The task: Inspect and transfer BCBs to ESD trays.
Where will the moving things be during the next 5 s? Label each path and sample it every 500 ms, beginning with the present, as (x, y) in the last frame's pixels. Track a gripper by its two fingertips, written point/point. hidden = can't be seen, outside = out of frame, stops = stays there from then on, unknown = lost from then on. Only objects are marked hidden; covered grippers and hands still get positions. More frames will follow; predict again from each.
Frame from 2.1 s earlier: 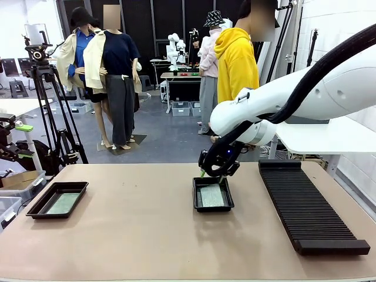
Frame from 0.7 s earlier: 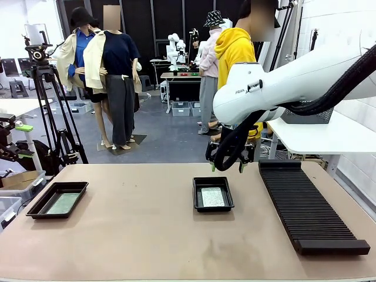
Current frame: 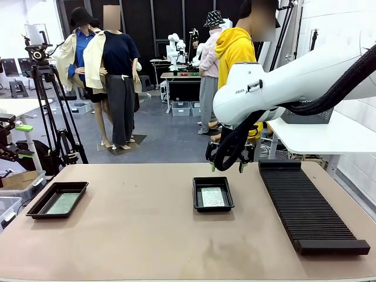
robot's left gripper: (32, 131)/(34, 154) (38, 128)/(39, 151) (69, 109)/(67, 133) (115, 116)/(105, 137) (148, 127)/(132, 145) (170, 150)/(150, 161) (194, 169)/(171, 175) (205, 179)/(181, 184) (208, 178)/(186, 184) (207, 184)/(184, 188) (208, 185)/(186, 189)
robot's right gripper: (240, 172)/(214, 170) (242, 169)/(217, 166) (264, 163)/(238, 156) (283, 160)/(262, 147) (296, 161)/(281, 142) (306, 162)/(294, 142) (311, 161)/(304, 139) stops

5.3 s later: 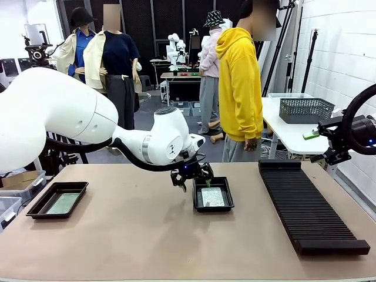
green circuit board: (213, 197) (213, 197) (213, 197) (213, 197) (214, 198) (215, 198) (206, 197) (185, 198) (163, 198) (141, 198) (123, 200)
black ESD tray: (213, 194) (213, 194) (213, 194) (213, 195) (214, 195) (214, 195) (205, 195) (184, 196) (161, 196) (140, 196) (124, 197)
robot's left gripper: (209, 185)/(187, 190) (208, 187)/(189, 191) (205, 190)/(193, 192) (200, 191)/(198, 191) (199, 192)/(199, 192) (199, 192)/(199, 192) (192, 190)/(191, 190) (169, 193)/(168, 194) (147, 193)/(146, 193) (127, 195)/(127, 195) (113, 193)/(112, 194)

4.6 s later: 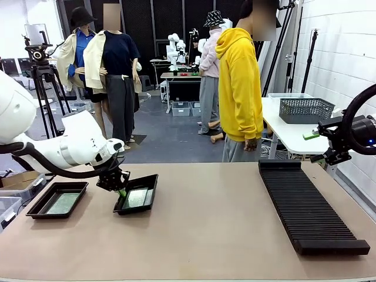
green circuit board: (137, 198) (120, 200) (107, 203) stops
black ESD tray: (136, 196) (121, 197) (107, 200) stops
robot's left gripper: (124, 195)/(123, 195) (110, 193)/(109, 193) (94, 196)/(94, 196) (92, 196)/(92, 196) (94, 195)/(89, 196) (97, 185)/(82, 187) (89, 170)/(67, 175) stops

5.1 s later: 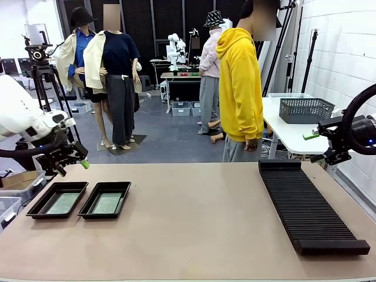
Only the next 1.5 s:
robot's left gripper: (86, 167)/(65, 174) (59, 145)/(44, 160) (46, 134)/(41, 157) (39, 132)/(38, 157)

